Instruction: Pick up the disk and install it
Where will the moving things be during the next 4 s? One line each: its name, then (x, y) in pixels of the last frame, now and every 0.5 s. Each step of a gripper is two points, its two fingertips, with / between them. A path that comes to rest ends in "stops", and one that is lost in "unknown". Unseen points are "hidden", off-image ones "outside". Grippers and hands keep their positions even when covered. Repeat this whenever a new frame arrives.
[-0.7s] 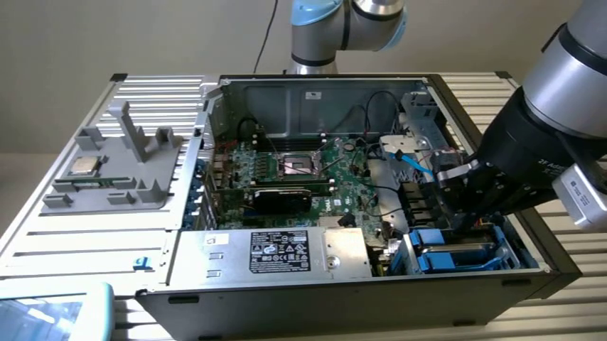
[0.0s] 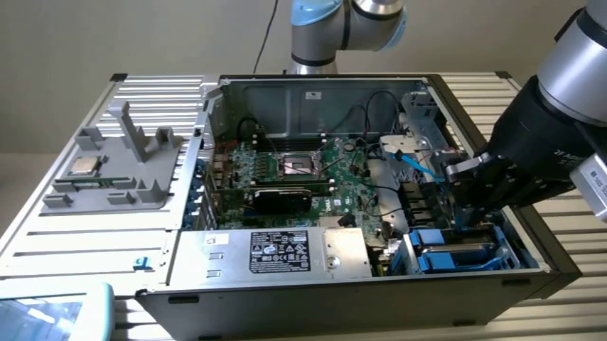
black power connector with colored wires: hidden hidden hidden hidden hidden (472, 218) (467, 206) (462, 196) (463, 191)
gripper: (468, 216)/(468, 216) (478, 216)/(478, 216) (478, 220)/(479, 220) (474, 224)/(475, 224) (475, 222)/(476, 222) (481, 209)/(482, 209) (476, 194)/(476, 194) (470, 181)/(470, 181) (469, 174)/(469, 174)

